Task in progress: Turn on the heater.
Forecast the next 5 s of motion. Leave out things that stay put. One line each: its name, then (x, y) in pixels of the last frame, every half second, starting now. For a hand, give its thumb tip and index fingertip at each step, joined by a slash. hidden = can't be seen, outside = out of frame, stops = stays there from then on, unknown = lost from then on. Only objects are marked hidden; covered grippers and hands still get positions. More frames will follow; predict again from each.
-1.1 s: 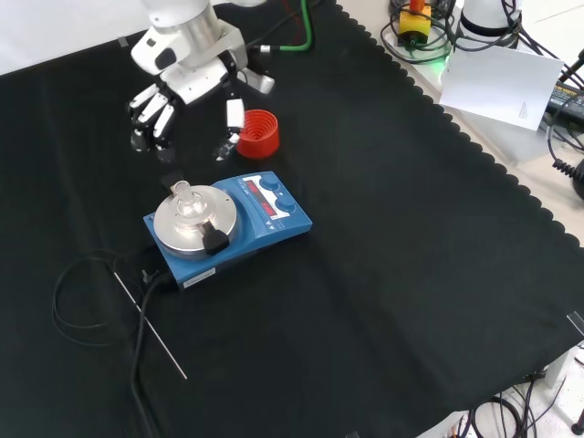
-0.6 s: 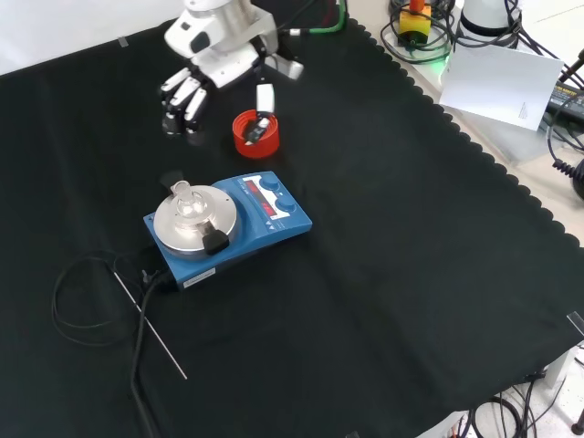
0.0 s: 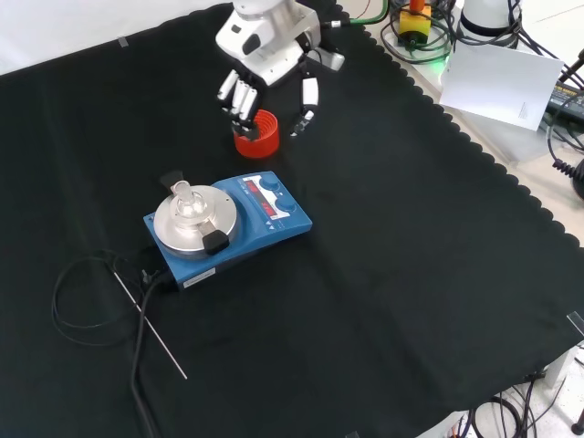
white and black robot hand: (292, 136)/(251, 135) (309, 145)/(276, 151) (313, 152)/(280, 163) (316, 158)/(285, 172) (316, 163)/(285, 181) (316, 169)/(286, 190) (311, 172)/(282, 193) (311, 174)/(282, 196) stops

